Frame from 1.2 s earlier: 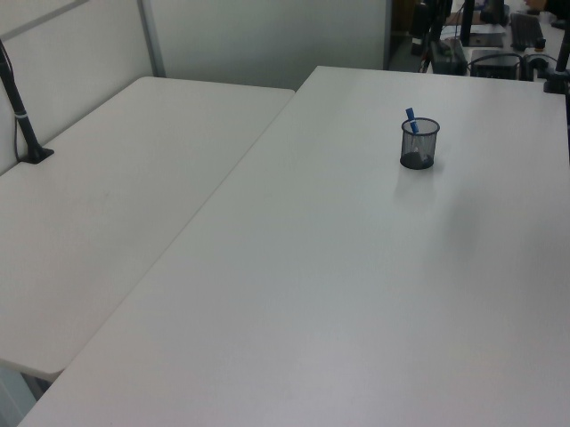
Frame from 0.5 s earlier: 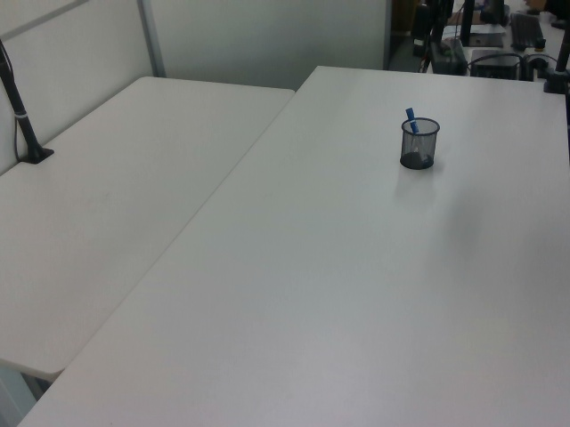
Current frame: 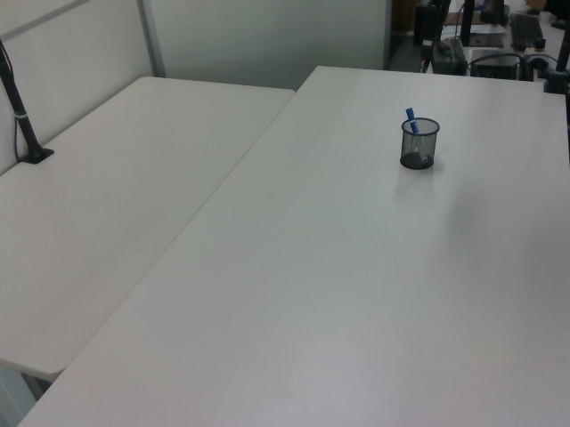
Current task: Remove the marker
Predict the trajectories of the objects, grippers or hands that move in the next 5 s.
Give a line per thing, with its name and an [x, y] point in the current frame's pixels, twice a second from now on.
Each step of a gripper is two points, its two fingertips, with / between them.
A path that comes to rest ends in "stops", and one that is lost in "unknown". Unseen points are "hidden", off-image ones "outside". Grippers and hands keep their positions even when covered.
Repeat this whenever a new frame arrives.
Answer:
blue and white marker: [417, 135] [417, 135] [417, 135] [418, 135] [419, 131] [421, 95] [430, 113] [419, 168] [412, 188] stops
gripper: [434, 41]/[427, 56] [437, 57]/[431, 74] [431, 84]/[415, 100] [417, 109]/[403, 117] [408, 111]/[404, 113] [410, 58]/[405, 60] [411, 101]/[408, 104] [393, 154]/[391, 157] [389, 167]/[383, 175] [388, 138]/[373, 154] [425, 61]/[409, 77]

